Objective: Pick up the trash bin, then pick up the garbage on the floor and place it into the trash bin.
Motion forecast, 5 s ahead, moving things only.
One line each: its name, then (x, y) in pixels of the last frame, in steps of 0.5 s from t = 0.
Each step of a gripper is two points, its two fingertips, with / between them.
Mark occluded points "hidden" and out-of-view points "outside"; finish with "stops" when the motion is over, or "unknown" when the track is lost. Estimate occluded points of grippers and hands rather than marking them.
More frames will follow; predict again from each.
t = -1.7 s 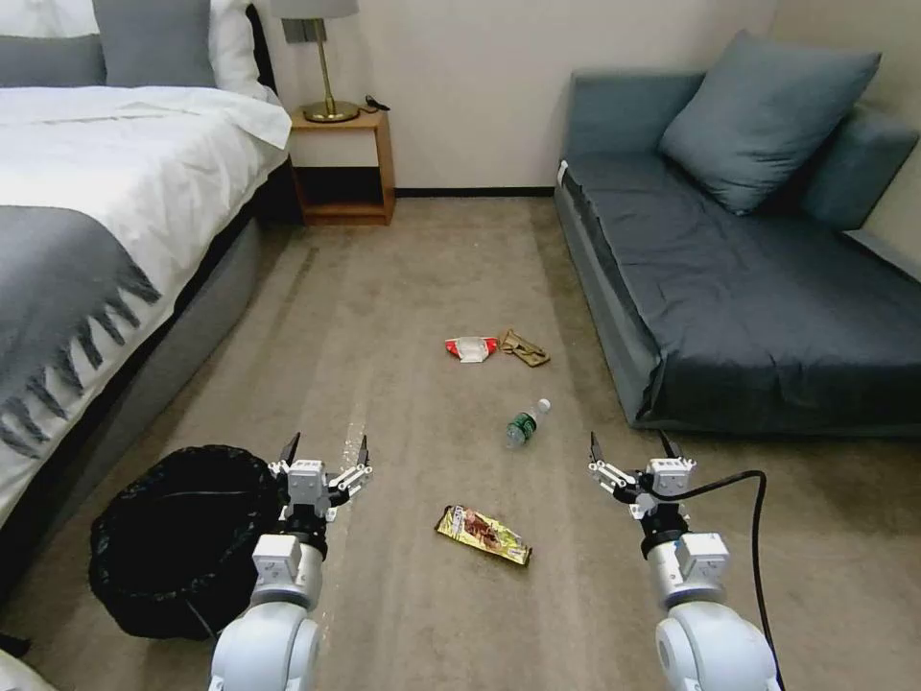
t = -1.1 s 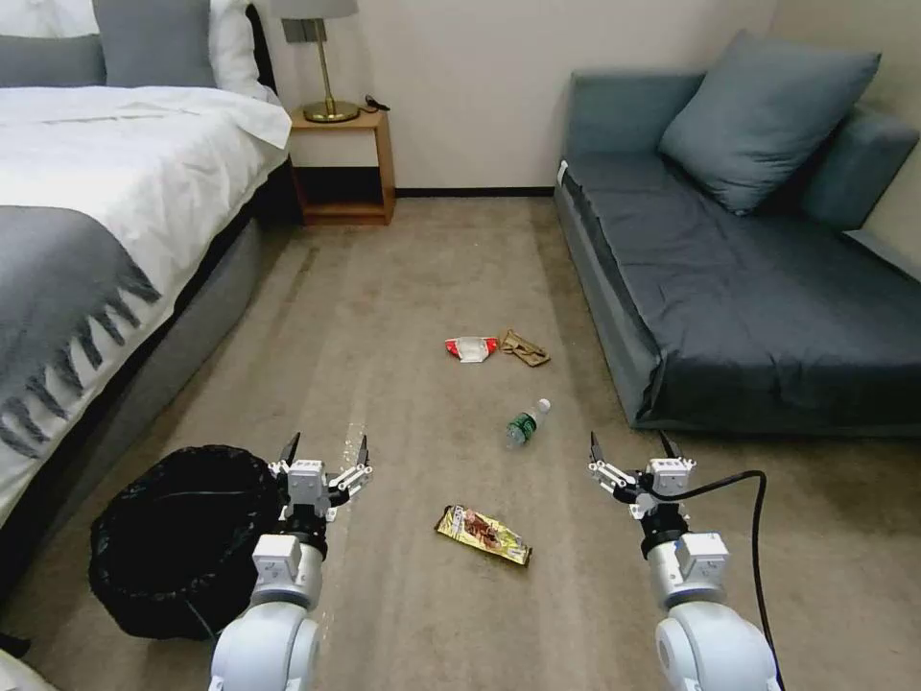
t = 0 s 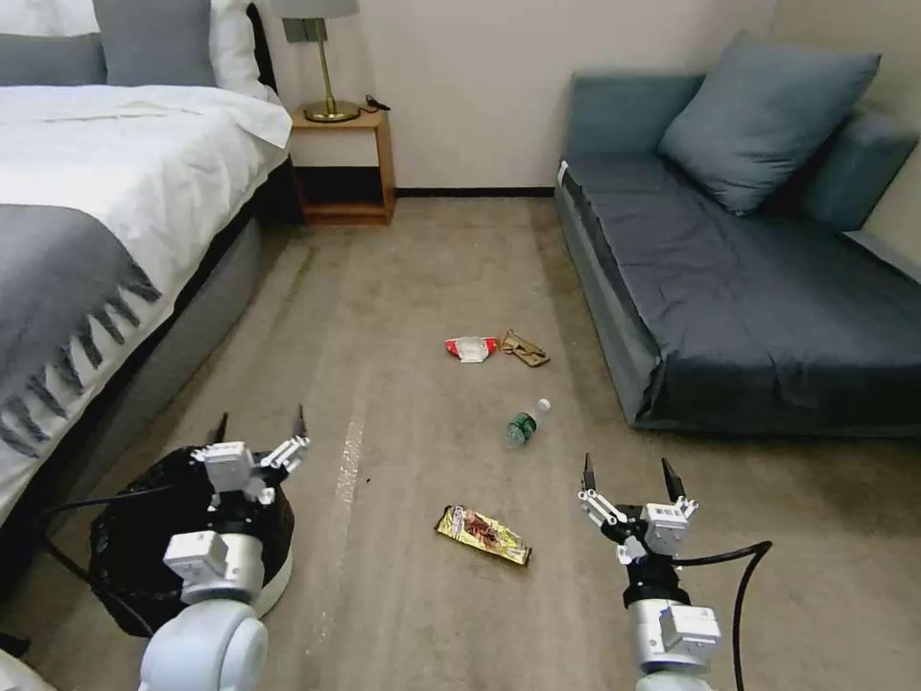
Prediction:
trash bin with black liner: (191, 543) (191, 543) (191, 543) (191, 543) (191, 543) (191, 543) (194, 544) (201, 543) (200, 515) (181, 508) (176, 517)
yellow snack wrapper: (484, 534) (484, 534) (484, 534) (484, 534) (484, 534) (484, 534) (484, 534) (484, 534) (484, 534) (484, 534) (483, 554)
robot's left gripper: (230, 418)/(302, 410) (253, 439)/(322, 442) (210, 452)/(276, 451) (63, 474)/(142, 471) (84, 509)/(152, 506) (106, 518)/(167, 516) (134, 512)/(163, 510) (147, 511)/(152, 511) (150, 481)/(153, 481) (104, 476)/(107, 475) (105, 482)/(108, 482)
robot's right gripper: (664, 463)/(589, 457) (652, 449)/(580, 450) (647, 451)/(577, 452) (649, 455)/(581, 452) (648, 458)/(581, 454) (652, 463)/(585, 458) (651, 462)/(584, 457) (649, 465)/(583, 460) (647, 463)/(581, 460) (606, 477)/(543, 491) (565, 524)/(510, 550)

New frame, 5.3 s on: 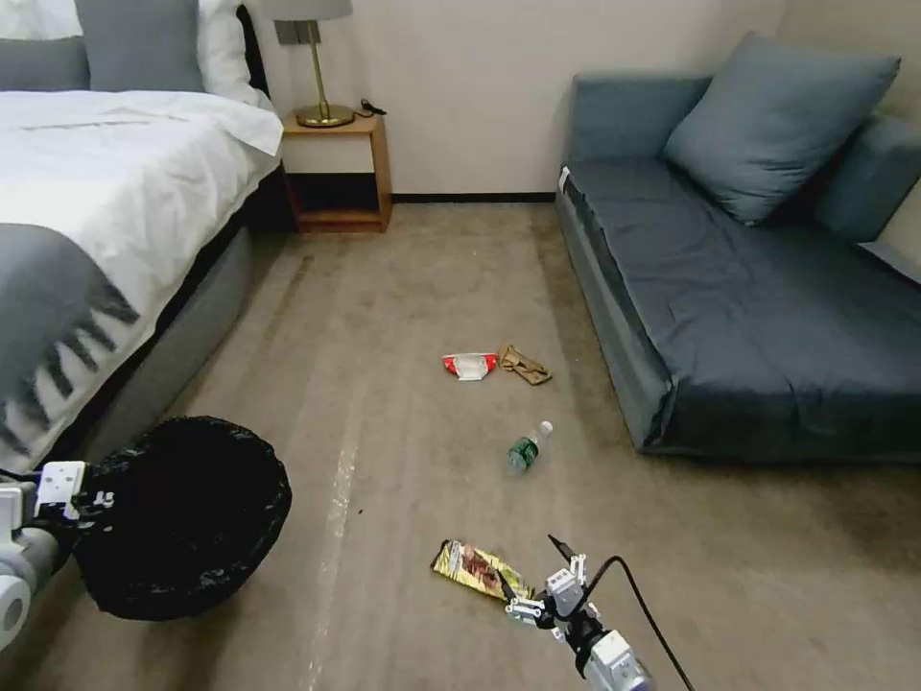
trash bin with black liner: (181, 518) (189, 531) (196, 534) (199, 533) (203, 533) (209, 534) (215, 539) (217, 539) (218, 536) stops
yellow snack wrapper: (482, 573) (482, 573) (482, 573) (485, 572) (473, 516) (432, 457) (290, 421) (226, 451) (243, 488) stops
robot's left gripper: (114, 483)/(117, 483) (122, 494)/(125, 494) (128, 497)/(131, 497) (131, 495)/(134, 495) (135, 495)/(138, 495) (144, 496)/(147, 496) (149, 499)/(152, 499) (153, 500)/(156, 500) (154, 498)/(156, 498) (148, 498)/(151, 498) (145, 500)/(147, 500)
robot's right gripper: (551, 539)/(500, 573) (529, 569)/(495, 616) (530, 569)/(504, 613) (521, 579)/(511, 598) (516, 592)/(516, 592) (462, 491)/(462, 491) (283, 487)/(282, 487) (242, 486)/(242, 486) (273, 477)/(242, 502) (434, 434)/(383, 477) (495, 460)/(443, 495)

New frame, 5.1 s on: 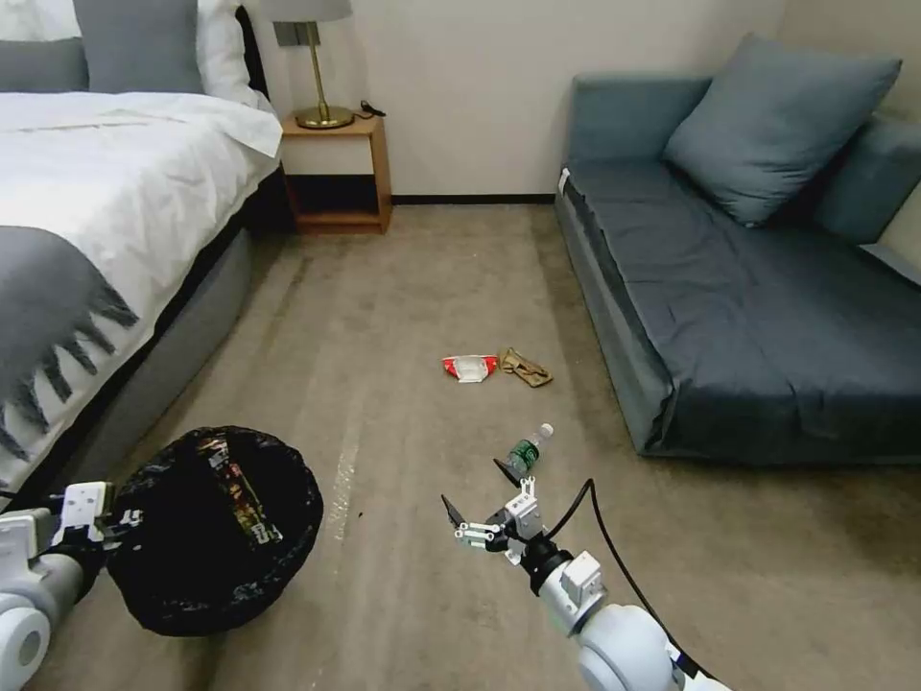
plastic bottle with green label: (528, 451) (533, 493) (537, 537) (538, 546) (540, 546) (543, 545) (545, 543) (456, 454) (363, 419) (300, 428) (238, 436)
crumpled brown paper bag: (525, 367) (529, 395) (533, 423) stops
red and white packet: (471, 366) (471, 394) (471, 422) stops
robot's right gripper: (496, 463)/(444, 498) (500, 473)/(449, 507) (510, 482)/(461, 513) (560, 525)/(508, 531) (568, 537)/(520, 538) (554, 542)/(531, 542) (551, 540)/(540, 540) (478, 436)/(466, 439) (329, 416)/(316, 427) (244, 422)/(229, 434) (222, 429)/(195, 449)

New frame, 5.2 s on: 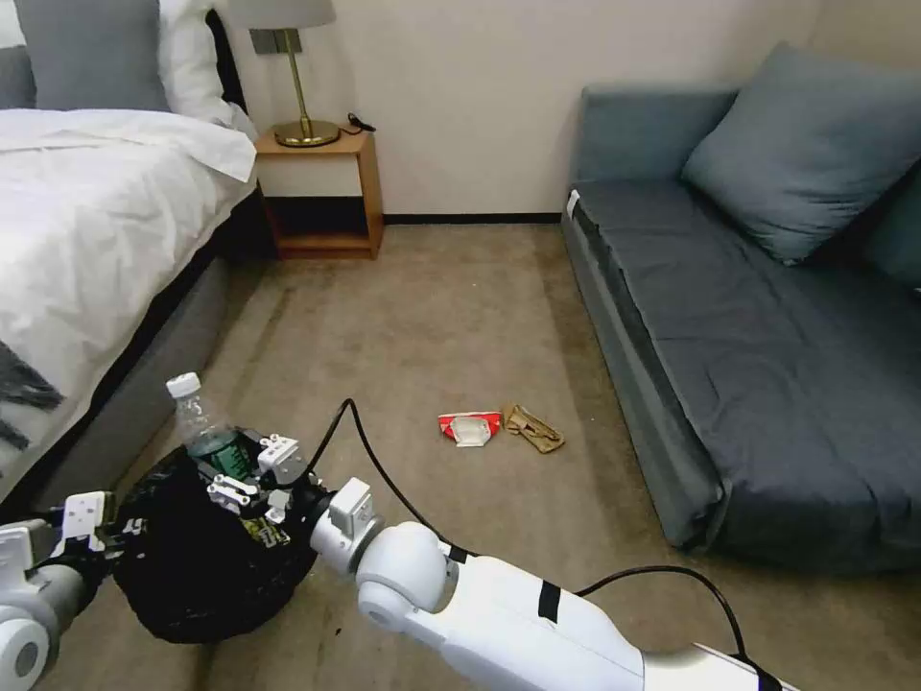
trash bin with black liner: (217, 536) (220, 536) (220, 536) (216, 533) (214, 532) (209, 533) (197, 539) (195, 542) (192, 543) (193, 543) (202, 546)
yellow snack wrapper: (247, 497) (249, 516) (249, 526) (246, 524) (244, 524) (239, 524) (229, 529) (226, 532) (224, 533) (224, 533) (233, 536)
plastic bottle with green label: (213, 439) (205, 511) (199, 553) (196, 551) (194, 549) (189, 551) (178, 559) (176, 563) (173, 564) (173, 564) (181, 567)
crumpled brown paper bag: (534, 429) (534, 429) (534, 429) (533, 435) (535, 459) (541, 495) (544, 516) (544, 520) (544, 520) (541, 523) (476, 461)
red and white packet: (471, 428) (471, 428) (471, 428) (469, 434) (469, 457) (471, 493) (472, 518) stops
robot's left gripper: (150, 508)/(153, 508) (153, 506)/(156, 506) (148, 506)/(150, 506) (146, 504)/(149, 504) (143, 503)/(146, 502) (134, 504)/(137, 504) (122, 511)/(125, 511) (123, 515)/(126, 515) (119, 516)/(121, 515) (119, 515)/(121, 515) (127, 517)/(130, 516)
robot's right gripper: (232, 430)/(192, 459) (271, 423)/(204, 472) (393, 410)/(336, 444) (448, 432)/(395, 467) (452, 441)/(400, 476) (455, 449)/(405, 483) (509, 472)/(465, 501) (551, 499)/(511, 522) (546, 508)/(526, 519) (537, 514)/(536, 514) (487, 455)/(487, 455)

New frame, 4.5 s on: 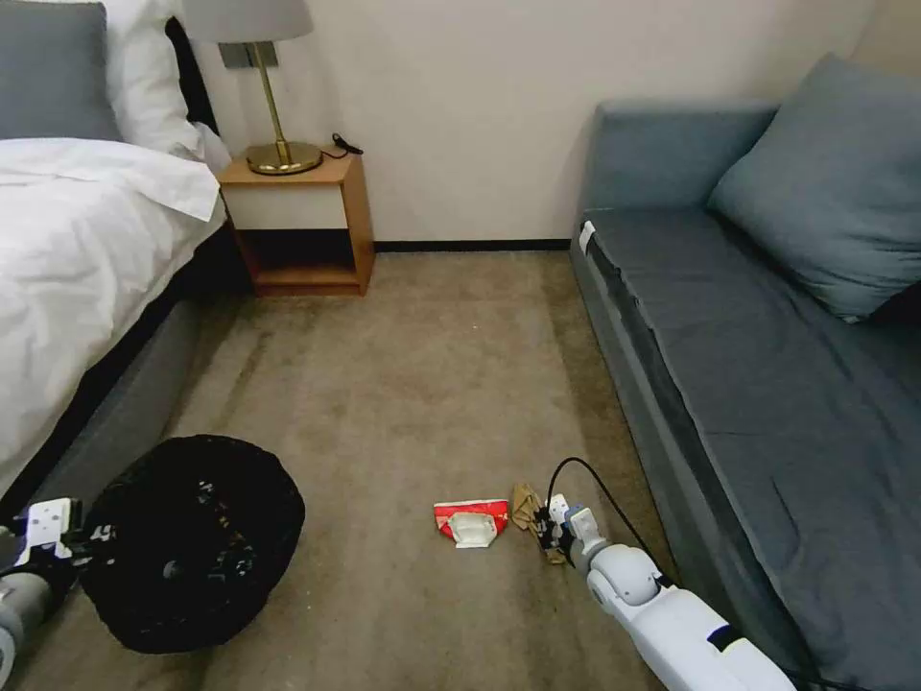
plastic bottle with green label: (173, 564) (181, 567) (181, 571) (180, 574) (179, 574) (182, 575) (185, 575) (188, 575) (190, 573) (186, 577) (183, 579)
crumpled brown paper bag: (541, 523) (476, 461) (288, 436) (178, 442) (181, 447) (213, 472) (238, 520) (254, 548) stops
red and white packet: (472, 523) (472, 523) (472, 523) (472, 523) (472, 523) (472, 523) (472, 523) (472, 529) (471, 544) (472, 558) (472, 563)
robot's right gripper: (537, 514)/(536, 514) (487, 455)/(487, 455) (293, 413)/(293, 413) (172, 438)/(172, 438) (186, 448)/(160, 465) (232, 455)/(169, 502) (275, 471)/(213, 525) (366, 442)/(313, 483) (456, 473)/(412, 510) (490, 525)/(459, 570) (485, 538)/(464, 572)

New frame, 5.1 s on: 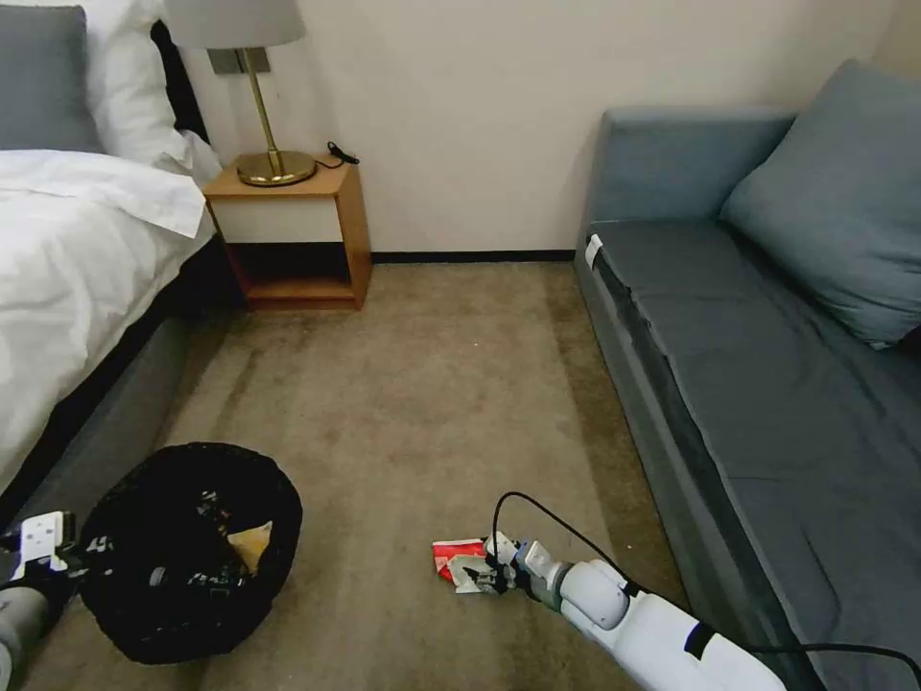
trash bin with black liner: (190, 551) (191, 551) (193, 551) (197, 549) (198, 550) (198, 551) (200, 548) (204, 545) (207, 541) (200, 537) (185, 542)
yellow snack wrapper: (223, 537) (224, 537) (226, 537) (230, 535) hidden hidden hidden (238, 529) (242, 524) (235, 520) (219, 525)
plastic bottle with green label: (183, 579) (184, 579) (186, 579) (190, 576) (191, 576) (191, 576) (197, 570) (204, 565) (210, 562) (209, 563) (201, 573)
crumpled brown paper bag: (249, 547) (250, 547) (252, 547) (256, 545) (256, 545) (255, 546) (259, 542) (262, 539) (265, 532) (258, 524) (242, 519)
red and white packet: (472, 563) (472, 563) (465, 530) (305, 459) (211, 450) (174, 488) (195, 546) (211, 578) (218, 573) (216, 569) (205, 571)
robot's left gripper: (116, 527)/(119, 526) (116, 527)/(119, 526) (118, 527)/(121, 526) (123, 524)/(126, 523) (120, 525)/(122, 524) (124, 525)/(126, 524) (124, 523)/(127, 522) (128, 520)/(131, 519) (141, 515)/(143, 514) (127, 522)/(129, 521) (115, 541)/(117, 540)
robot's right gripper: (483, 541)/(466, 568) (472, 557)/(470, 561) (462, 525)/(462, 525) (353, 412)/(353, 412) (190, 455)/(189, 455) (183, 474)/(177, 478) (223, 460)/(178, 496) (391, 392)/(334, 426) (570, 408)/(508, 429) (609, 422)/(543, 434) (605, 421)/(540, 434)

